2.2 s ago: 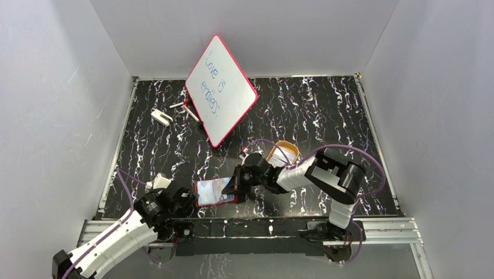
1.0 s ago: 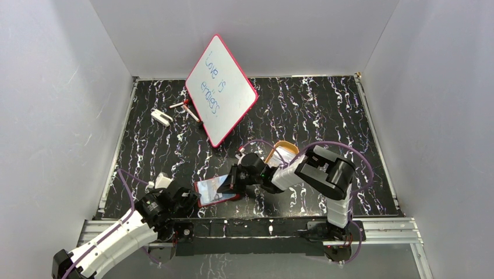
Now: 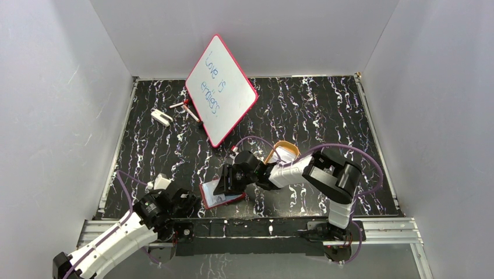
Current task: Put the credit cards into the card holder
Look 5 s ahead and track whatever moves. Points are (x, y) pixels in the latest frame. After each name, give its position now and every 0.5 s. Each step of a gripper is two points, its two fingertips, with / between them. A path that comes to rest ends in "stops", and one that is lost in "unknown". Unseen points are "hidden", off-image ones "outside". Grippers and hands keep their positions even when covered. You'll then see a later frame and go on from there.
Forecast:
red card holder: (222, 192) (228, 187) (228, 186) (228, 186) (228, 186) (225, 188) (225, 187) (225, 187) (225, 187) (225, 188) (231, 185)
robot's left gripper: (195, 200)/(198, 195) (194, 199)/(197, 195) (194, 197)/(197, 192) (196, 195)/(199, 190) (196, 195)/(199, 191) (197, 195)/(200, 191) (193, 198)/(196, 193) (192, 201)/(196, 194) (192, 202)/(200, 190) (203, 198)/(211, 186) (213, 194)/(218, 187)
robot's right gripper: (214, 192)/(221, 194) (213, 187)/(227, 187) (213, 183)/(229, 180) (214, 185)/(230, 180) (213, 187)/(228, 183) (210, 191)/(223, 186) (234, 163)/(246, 160) (245, 169)/(253, 167) (246, 171)/(246, 171) stops

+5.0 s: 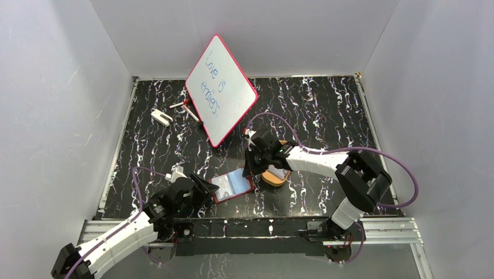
red card holder: (232, 185) (231, 185) (227, 186) (224, 190) (221, 191) (218, 192) (218, 190) (218, 190) (214, 191) stops
silver credit card: (222, 188) (223, 187) (222, 188) (221, 190) (217, 192) (214, 193) (215, 193) (214, 193) hidden hidden hidden
robot's left gripper: (213, 193)/(218, 187) (213, 190)/(219, 183) (207, 189)/(215, 182) (196, 177)/(203, 170) (186, 183)/(193, 175) (185, 183)/(192, 175) (188, 183)/(195, 175) (192, 186)/(200, 178) (196, 188)/(203, 181) (199, 195)/(206, 189) (202, 194)/(205, 192)
robot's right gripper: (244, 175)/(244, 175) (242, 175)/(242, 175) (240, 171)/(240, 171) (223, 177)/(223, 177) (212, 183)/(212, 183) (203, 183)/(217, 179) (223, 184)/(238, 180) (225, 190)/(237, 188) (215, 190)/(227, 187) (214, 191)/(218, 190) (210, 195)/(220, 193)

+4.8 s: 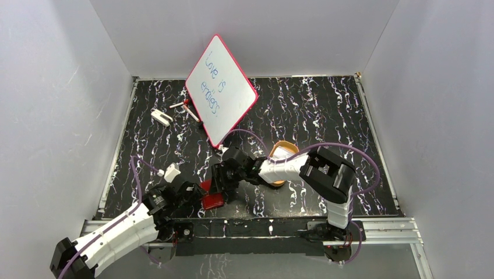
red card holder: (211, 193) (216, 190) (220, 187) (244, 180) (244, 140) (233, 136) (229, 134) (228, 132) hidden (223, 137) (209, 151)
robot's left gripper: (201, 195)/(205, 192) (205, 193)/(207, 190) (199, 191)/(207, 182) (207, 177)/(218, 166) (207, 157)/(225, 158) (214, 137)/(231, 157) (221, 137)/(234, 160) (220, 133)/(230, 145) (225, 138)/(226, 140) (209, 139)/(211, 140) (209, 162)/(210, 162)
robot's right gripper: (209, 193)/(219, 191) (215, 199)/(219, 199) (223, 192)/(223, 192) (249, 183)/(249, 183) (247, 148)/(247, 148) (235, 143)/(235, 143) (231, 142)/(231, 142) (227, 140)/(227, 140) (224, 137)/(228, 139) (235, 148)/(250, 148) (236, 165)/(240, 150)

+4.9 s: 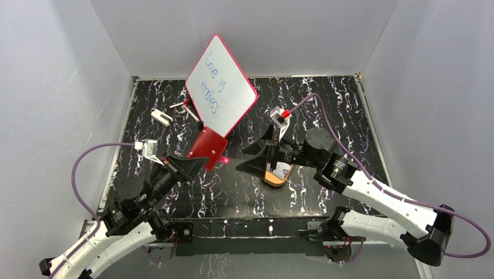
red card holder: (208, 149) (216, 163) (221, 166) (228, 175) (234, 188) (235, 193) stops
robot's left gripper: (207, 156)/(208, 157) (214, 171)/(214, 171) (220, 173)/(220, 173) (194, 166)/(203, 162) (204, 182)/(219, 178) (211, 196)/(225, 191) (215, 191)/(228, 189) (221, 192)/(230, 191) (222, 193)/(229, 193) stops
robot's right gripper: (236, 165)/(242, 150) (231, 164)/(232, 150) (228, 166)/(227, 160) (232, 170)/(233, 169) (239, 187)/(239, 187) (234, 189)/(242, 186) (243, 182)/(255, 179) (251, 197)/(259, 197) stops

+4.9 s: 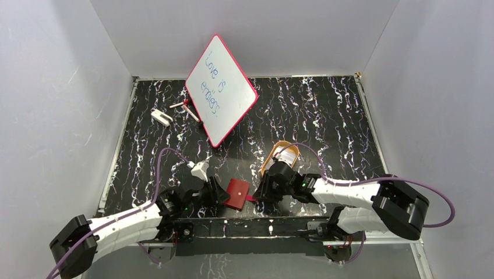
robot's left gripper: (223, 196)/(229, 195) (225, 196)/(231, 196) (229, 198)/(234, 197) (231, 198)/(236, 197) (233, 198)/(236, 198) (233, 195)/(237, 194) (235, 192)/(238, 191) stops
robot's right gripper: (254, 196)/(259, 197) (255, 197)/(255, 197) (249, 189)/(249, 189) (245, 190)/(245, 190) (245, 188)/(245, 188) (247, 184)/(247, 184) (249, 184)/(249, 184) (246, 183)/(246, 183) (245, 183)/(245, 183) stops

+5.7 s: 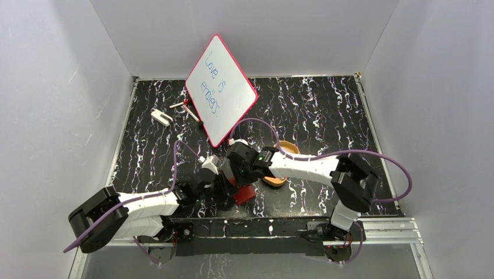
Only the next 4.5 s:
robot's right gripper: (237, 185)/(243, 183) (250, 173)/(252, 173) (251, 176)/(251, 176) (247, 179)/(247, 179) (247, 181)/(247, 181) (245, 180)/(247, 180) (244, 179)/(248, 178) (245, 179)/(247, 179) (243, 182)/(245, 182) (244, 180)/(248, 179)

